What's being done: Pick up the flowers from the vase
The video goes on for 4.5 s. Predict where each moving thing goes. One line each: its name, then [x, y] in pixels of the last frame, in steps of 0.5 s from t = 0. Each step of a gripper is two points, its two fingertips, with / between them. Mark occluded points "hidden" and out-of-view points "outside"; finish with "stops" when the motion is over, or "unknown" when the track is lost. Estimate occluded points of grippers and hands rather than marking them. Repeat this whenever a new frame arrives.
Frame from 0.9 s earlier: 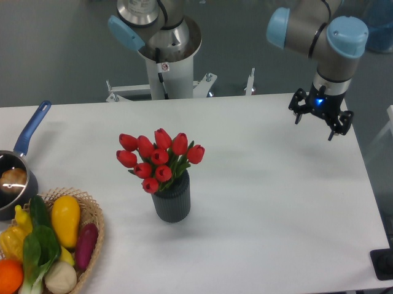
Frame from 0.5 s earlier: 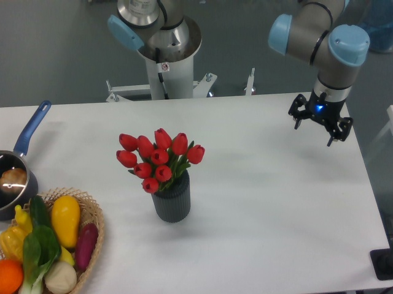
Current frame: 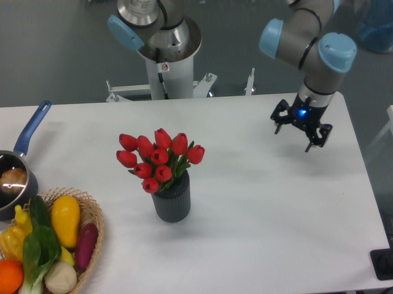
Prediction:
red tulip bouquet: [160, 160] [160, 160] [160, 160] [160, 160] [159, 161] [157, 165] [157, 152] [164, 125] [221, 109] [291, 151]
gripper: [306, 149]/[278, 133] [270, 165]/[243, 146] [238, 177]/[210, 155] [206, 181]/[179, 155] [181, 177]/[160, 155] [166, 164]/[166, 164] [168, 149]/[168, 149] [172, 120]/[172, 120] [223, 104]/[223, 104] [293, 144]/[293, 144]

